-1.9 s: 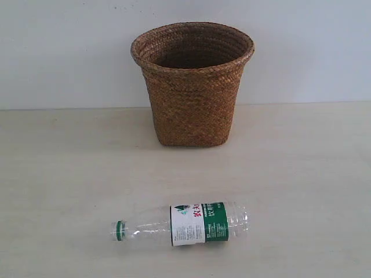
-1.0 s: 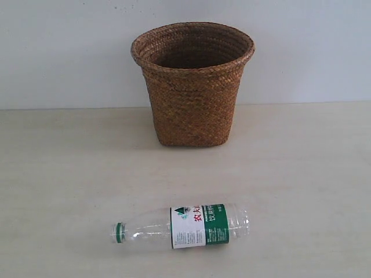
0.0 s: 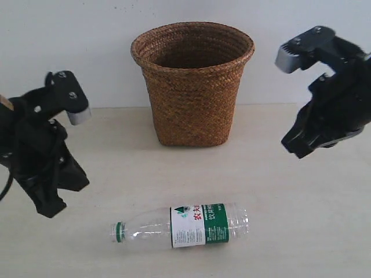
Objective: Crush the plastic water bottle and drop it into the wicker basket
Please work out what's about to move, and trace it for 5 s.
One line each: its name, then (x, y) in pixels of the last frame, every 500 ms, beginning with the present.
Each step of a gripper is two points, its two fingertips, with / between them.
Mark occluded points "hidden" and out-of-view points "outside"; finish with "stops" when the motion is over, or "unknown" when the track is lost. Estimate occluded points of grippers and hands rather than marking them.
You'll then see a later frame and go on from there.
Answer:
robot's left gripper: (80, 178)/(81, 181) (112, 205)/(109, 244) (126, 214)/(122, 251) (130, 231)/(128, 251) (130, 233)/(127, 253) (128, 233)/(126, 253) (130, 233)/(129, 252) (129, 238)/(128, 257) (127, 239)/(125, 258) stops
robot's right gripper: (287, 145)/(287, 145) (249, 174)/(250, 174) (241, 181)/(242, 180) (233, 179)/(234, 179) (192, 216)/(192, 216) (188, 231)/(188, 231) (195, 240)/(195, 240) (185, 199)/(186, 199) (159, 225)/(159, 225) (162, 246)/(163, 246) (173, 250)/(173, 250)

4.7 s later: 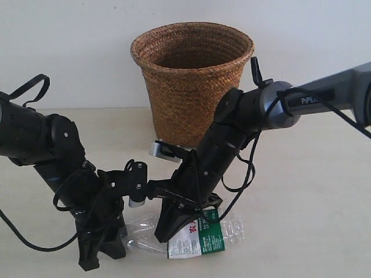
clear plastic water bottle: (180, 235) (180, 231) (181, 227) (182, 224) (183, 224) (182, 226) (181, 225) (179, 199) (171, 133) (163, 60) (160, 15)
robot's left gripper: (124, 238)/(121, 257) (125, 239)/(123, 258) (126, 235)/(125, 254) (128, 233)/(127, 251) (127, 234)/(126, 253) (127, 235)/(127, 253) (127, 235)/(126, 254) (117, 209)/(114, 230) (112, 147)/(109, 169) (126, 127)/(121, 145) (122, 1)/(151, 45)
robot's right gripper: (165, 244)/(165, 244) (174, 250)/(174, 250) (174, 239)/(174, 239) (182, 202)/(182, 202) (208, 208)/(208, 207) (211, 223)/(211, 223) (213, 208)/(213, 208) (261, 156)/(261, 156) (313, 195)/(314, 195) (301, 178)/(302, 178) (301, 177)/(301, 177)

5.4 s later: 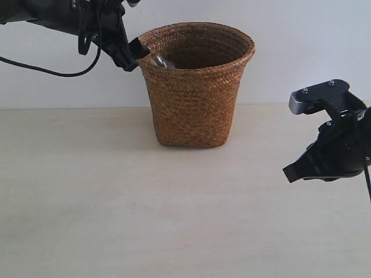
robot's left gripper: (128, 16)/(150, 51) (117, 65)/(118, 68) (32, 128)/(34, 130) outside outside outside outside outside outside outside outside
robot's right gripper: (300, 175)/(301, 174) (295, 150)/(295, 150) (346, 177)/(346, 177) outside outside outside outside stops

